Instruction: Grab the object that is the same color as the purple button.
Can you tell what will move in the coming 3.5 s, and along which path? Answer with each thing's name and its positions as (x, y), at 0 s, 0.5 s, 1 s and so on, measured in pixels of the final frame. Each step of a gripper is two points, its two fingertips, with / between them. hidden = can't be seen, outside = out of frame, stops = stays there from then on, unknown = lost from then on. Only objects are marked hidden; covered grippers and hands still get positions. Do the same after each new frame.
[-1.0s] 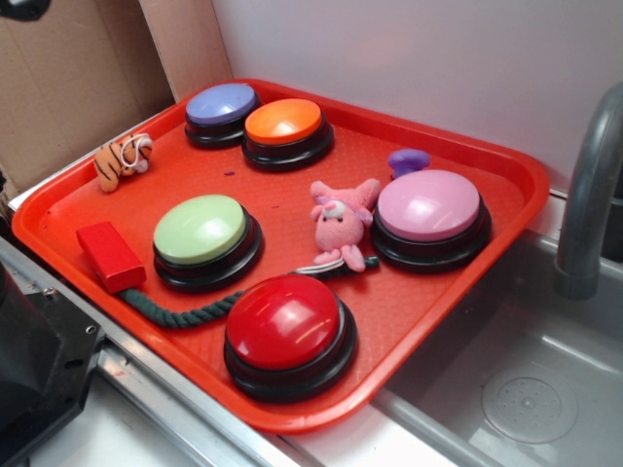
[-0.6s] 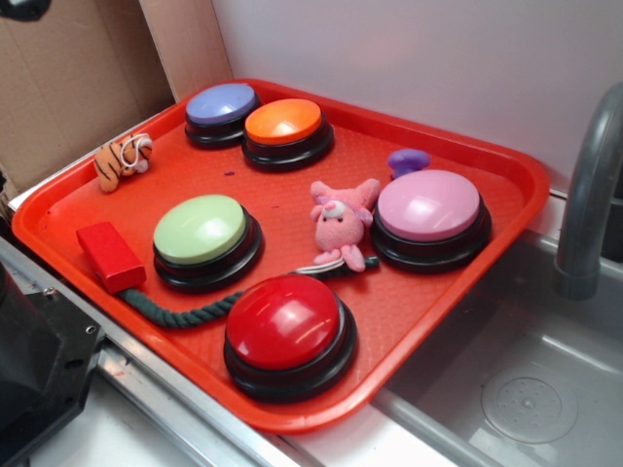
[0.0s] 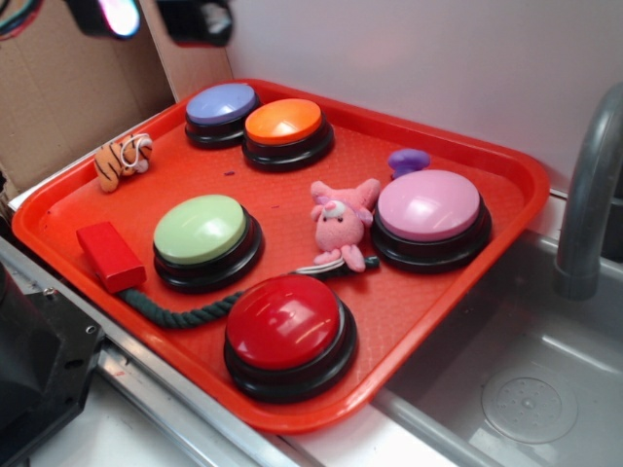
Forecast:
small purple rubber duck: (409, 164) (409, 164) (409, 164) (402, 164) (391, 164) (379, 157) (347, 122) (282, 66)
robot's right gripper: (147, 49)/(222, 51) (273, 82)/(357, 80) (328, 120)/(407, 115) (344, 154)/(419, 149) (355, 179)/(425, 176) (366, 177)/(416, 175) (329, 137)/(378, 137) (240, 67)/(288, 69)

